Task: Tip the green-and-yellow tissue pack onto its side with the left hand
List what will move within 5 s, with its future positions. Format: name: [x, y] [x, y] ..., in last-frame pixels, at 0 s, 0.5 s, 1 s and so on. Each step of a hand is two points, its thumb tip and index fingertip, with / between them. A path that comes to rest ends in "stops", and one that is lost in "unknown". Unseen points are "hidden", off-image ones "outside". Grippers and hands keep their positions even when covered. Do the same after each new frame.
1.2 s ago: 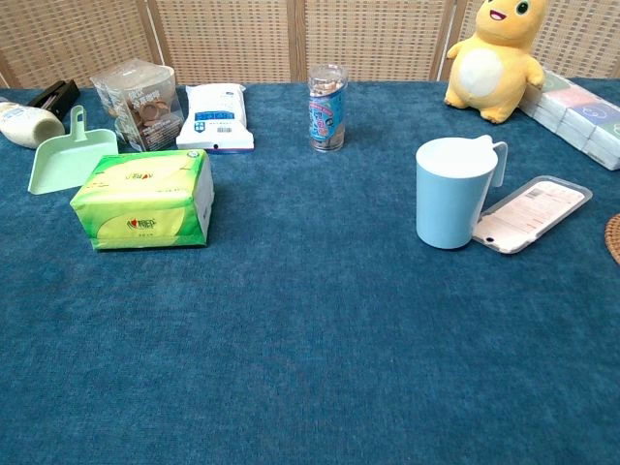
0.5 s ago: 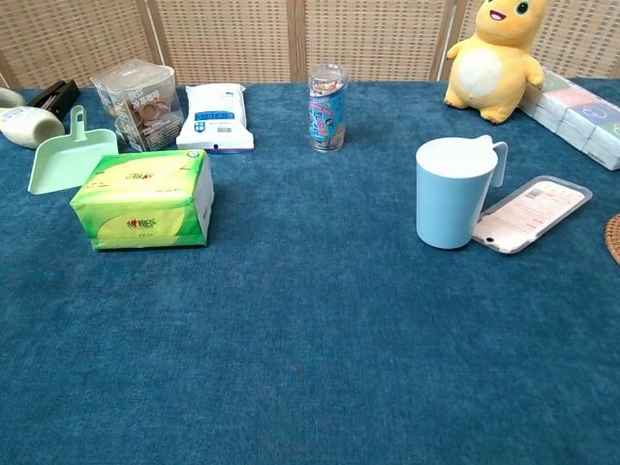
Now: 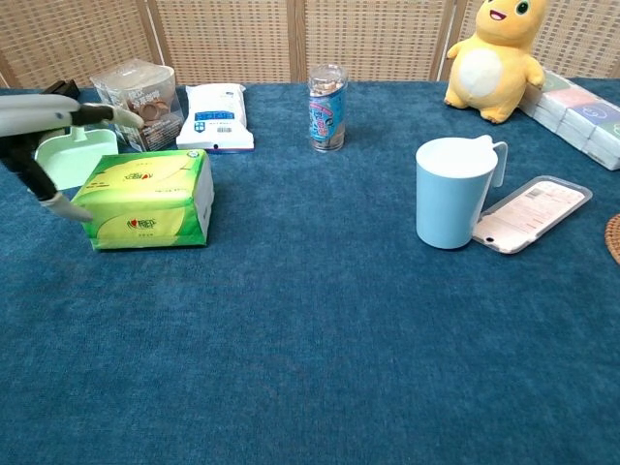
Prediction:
green-and-yellow tissue pack: [145, 200] [142, 203] [143, 233] [137, 267] [134, 263] [147, 231] [146, 232] [146, 232] [139, 233] [137, 255] [149, 275]
left hand: [91, 217]/[142, 124] [125, 223]/[157, 158] [128, 248]/[165, 187] [117, 275]/[171, 218] [115, 255]/[173, 196] [121, 192]/[171, 111] [99, 185]/[163, 88] [93, 258]/[178, 156] [117, 257]/[170, 181] [127, 261]/[166, 203] [134, 267]/[188, 208]

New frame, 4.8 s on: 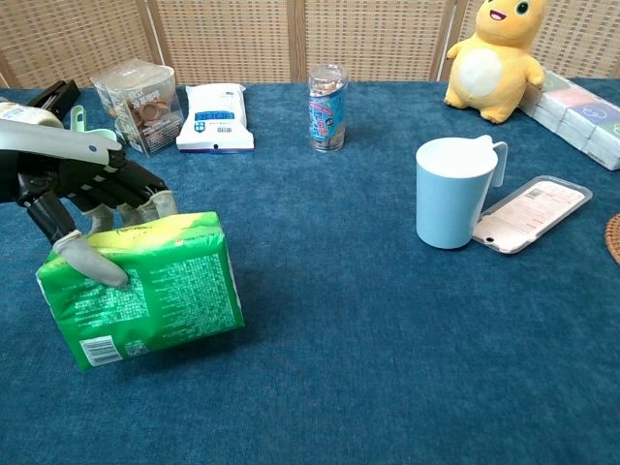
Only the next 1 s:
green-and-yellow tissue pack: [141, 287] [160, 257] [163, 233]
left hand: [126, 281]/[177, 222] [147, 245]/[205, 187] [126, 178]/[172, 90]

